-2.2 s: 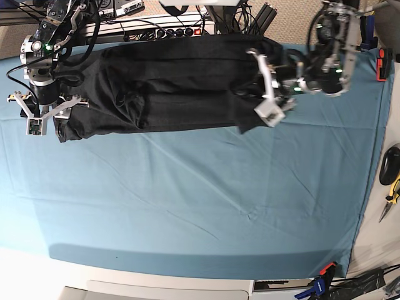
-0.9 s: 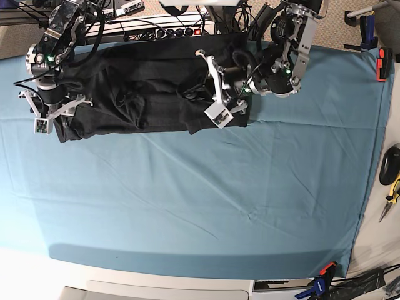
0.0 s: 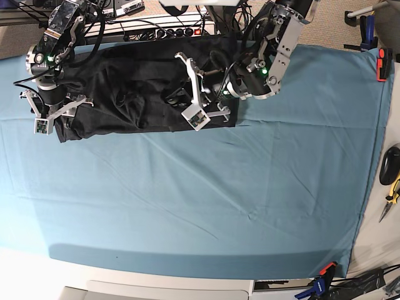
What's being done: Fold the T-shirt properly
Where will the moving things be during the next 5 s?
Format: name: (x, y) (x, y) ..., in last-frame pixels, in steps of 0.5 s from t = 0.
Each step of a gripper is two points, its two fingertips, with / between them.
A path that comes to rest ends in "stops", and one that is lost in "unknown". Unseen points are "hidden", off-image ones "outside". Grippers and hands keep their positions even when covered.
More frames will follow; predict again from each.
robot's left gripper: (171, 104)/(169, 103) (173, 107)/(160, 92) (196, 120)/(195, 120) (183, 104)/(183, 104) (169, 118)/(169, 117) (131, 106)/(130, 105) (121, 110)/(121, 109) (157, 103)/(157, 103) (170, 116)/(170, 116) (163, 117)/(163, 116) (137, 116)/(137, 116)

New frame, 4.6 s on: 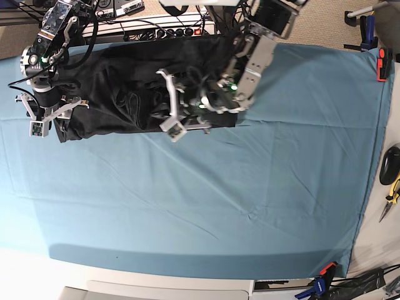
black T-shirt with colorful line print: (146, 86) (146, 86) (146, 86) (146, 86) (146, 86) (146, 86) (146, 86) (146, 86) (146, 86) (146, 86) (156, 85)
robot's left gripper: (154, 117)/(154, 117) (139, 128)/(139, 127) (193, 102)/(193, 101) (205, 79)/(205, 79) (182, 71)/(182, 70) (155, 55)/(155, 55) (174, 62)/(162, 41) (173, 61)/(161, 40) (173, 63)/(160, 42) (172, 65)/(160, 44) (176, 71)/(163, 50)
robot's right gripper: (70, 123)/(56, 122) (70, 123)/(56, 122) (70, 123)/(56, 122) (70, 123)/(56, 122) (70, 123)/(56, 122) (67, 123)/(53, 122) (43, 121)/(26, 114) (63, 109)/(53, 101) (66, 108)/(55, 101) (89, 111)/(77, 108) (82, 106)/(81, 105)

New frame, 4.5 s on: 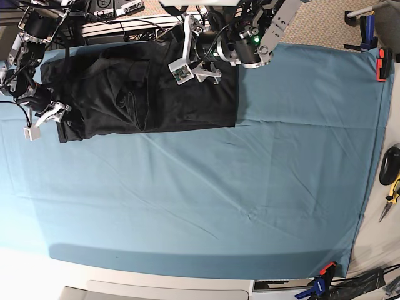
black T-shirt with colorful line print: (146, 86) (156, 85) (167, 85) (177, 84) (183, 83) stops
robot's left gripper: (172, 65)/(160, 44) (176, 71)/(163, 50) (197, 84)/(182, 63) (232, 91)/(216, 72) (257, 105)/(239, 88) (257, 105)/(239, 88) (257, 105)/(239, 88) (257, 105)/(239, 88) (258, 105)/(240, 88) (258, 106)/(240, 89) (258, 112)/(240, 95)
robot's right gripper: (89, 111)/(77, 108) (82, 106)/(81, 105) (98, 88)/(97, 88) (138, 82)/(136, 83) (181, 93)/(179, 94) (192, 97)/(190, 99) (199, 96)/(190, 101) (226, 83)/(214, 94) (145, 101)/(144, 101) (114, 85)/(114, 85) (149, 65)/(148, 65)

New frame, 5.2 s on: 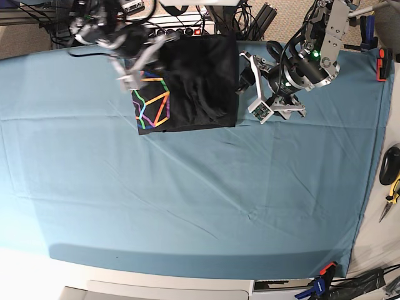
robot's left gripper: (258, 112)/(240, 95) (258, 112)/(240, 95) (268, 117)/(249, 101) (331, 105)/(310, 95) (310, 99)/(288, 90) (293, 80)/(273, 70) (271, 62)/(253, 51) (243, 54)/(225, 44) (233, 56)/(215, 48) (246, 61)/(228, 55) (220, 47)/(213, 44)
robot's right gripper: (179, 60)/(179, 60) (228, 45)/(228, 45) (205, 72)/(200, 76) (162, 128)/(148, 130) (156, 125)/(144, 125) (157, 120)/(148, 120) (155, 118)/(153, 118) stops

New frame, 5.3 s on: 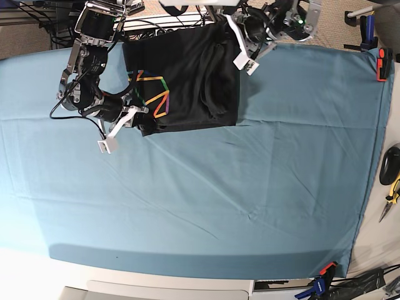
black T-shirt with colorful line print: (184, 79) (201, 77) (207, 83) (198, 94) (191, 103) (195, 108) (198, 112) (203, 119) (201, 120) stops
robot's left gripper: (223, 44)/(220, 42) (255, 71)/(253, 69) (244, 110)/(241, 108) (240, 151)/(238, 149) (237, 141)/(235, 139) (220, 151)/(218, 149) (223, 154)/(221, 152) (237, 181)/(226, 171) (267, 179)/(254, 168) (272, 175)/(259, 164) (277, 161)/(265, 150)
robot's right gripper: (155, 120)/(153, 120) (156, 97)/(154, 98) (172, 75)/(170, 75) (182, 74)/(180, 75) (143, 90)/(141, 90) (179, 78)/(177, 78) (163, 79)/(161, 79) (185, 76)/(180, 77) (143, 104)/(137, 104) (154, 102)/(146, 104) (126, 130)/(110, 133)

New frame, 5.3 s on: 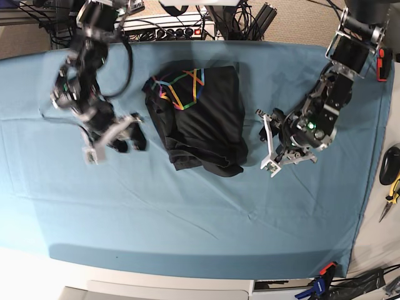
robot's left gripper: (276, 148)/(264, 138) (284, 137)/(271, 129) (274, 103)/(263, 99) (255, 88)/(244, 85) (230, 83)/(219, 78) (225, 80)/(223, 79) (238, 75)/(236, 74) (243, 76)/(234, 70) (325, 95)/(315, 91) (364, 64)/(353, 60) (336, 9)/(325, 6)
robot's right gripper: (149, 141)/(134, 144) (182, 159)/(171, 159) (187, 153)/(176, 153) (185, 155)/(173, 156) (184, 155)/(173, 155) (177, 154)/(176, 154) (174, 160)/(172, 160) (176, 164)/(166, 164) (108, 171)/(98, 171) (107, 119)/(99, 120) (104, 37)/(94, 42)

